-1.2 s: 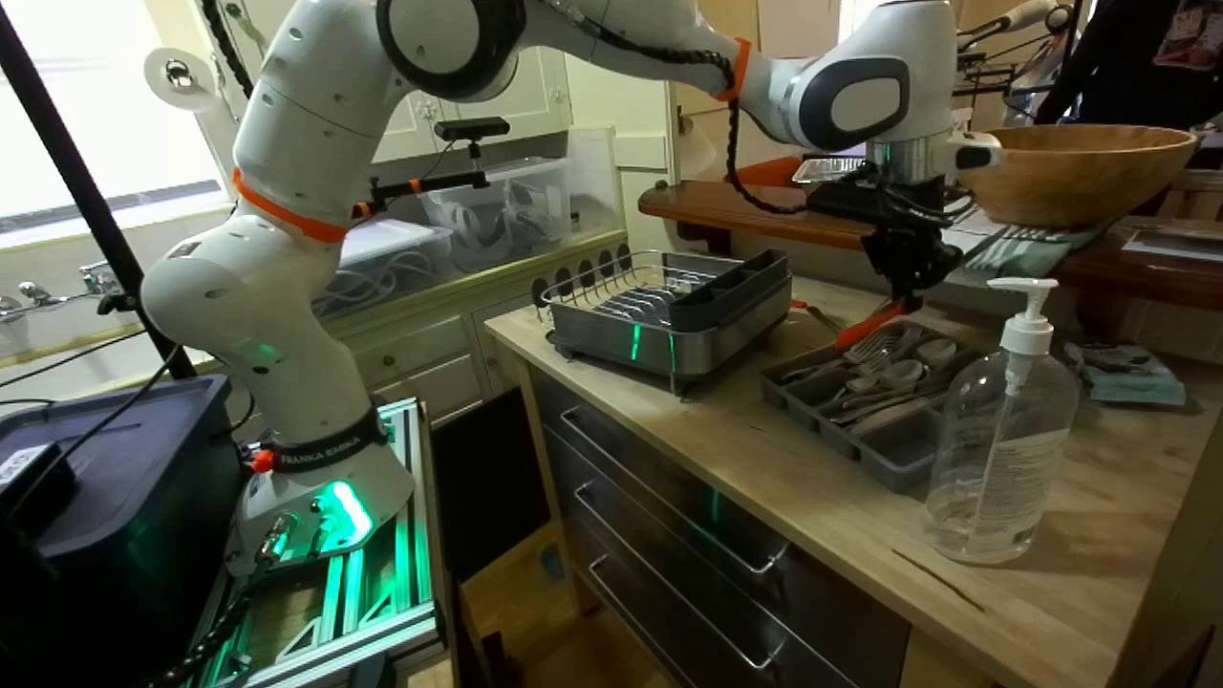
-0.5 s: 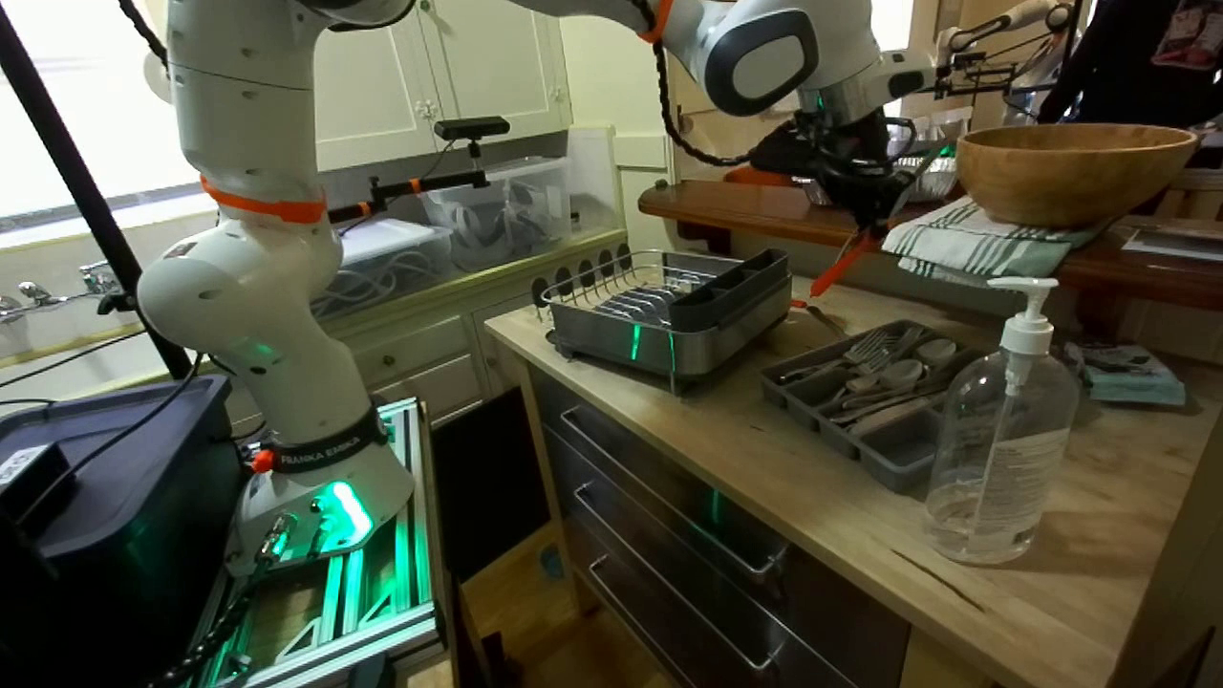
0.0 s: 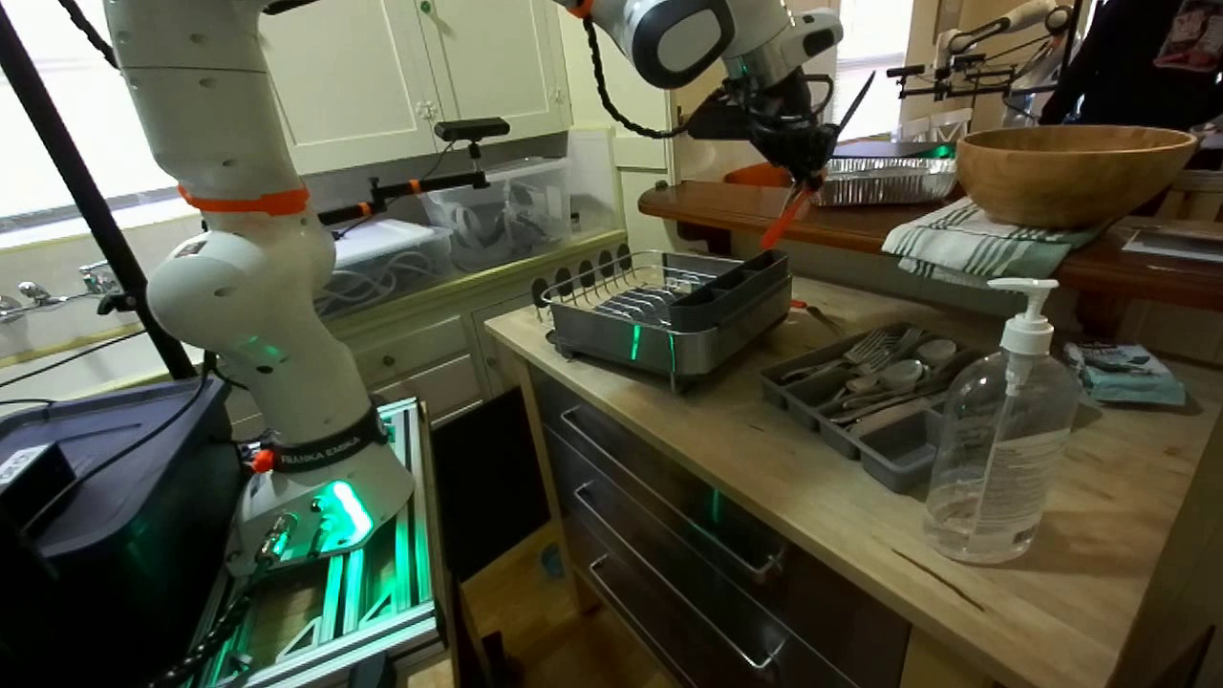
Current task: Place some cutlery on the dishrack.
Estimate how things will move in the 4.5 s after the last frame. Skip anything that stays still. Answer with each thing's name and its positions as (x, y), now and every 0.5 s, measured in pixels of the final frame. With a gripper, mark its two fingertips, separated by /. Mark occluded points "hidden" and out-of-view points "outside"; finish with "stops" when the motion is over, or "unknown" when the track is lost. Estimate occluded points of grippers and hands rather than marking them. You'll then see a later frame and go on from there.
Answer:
orange-handled knife: (816, 168) (806, 155) (803, 159) (802, 171) (787, 183) (782, 198) (777, 212) (770, 231) (755, 257) (741, 277)
gripper: (815, 188)/(805, 188) (800, 176)/(791, 175) (801, 183)/(792, 183) (799, 196)/(791, 195) (785, 206)/(777, 205) (789, 212)/(781, 211) (783, 226)/(775, 226) (775, 249)/(767, 248) (757, 259)/(741, 256) (793, 178)/(750, 190)

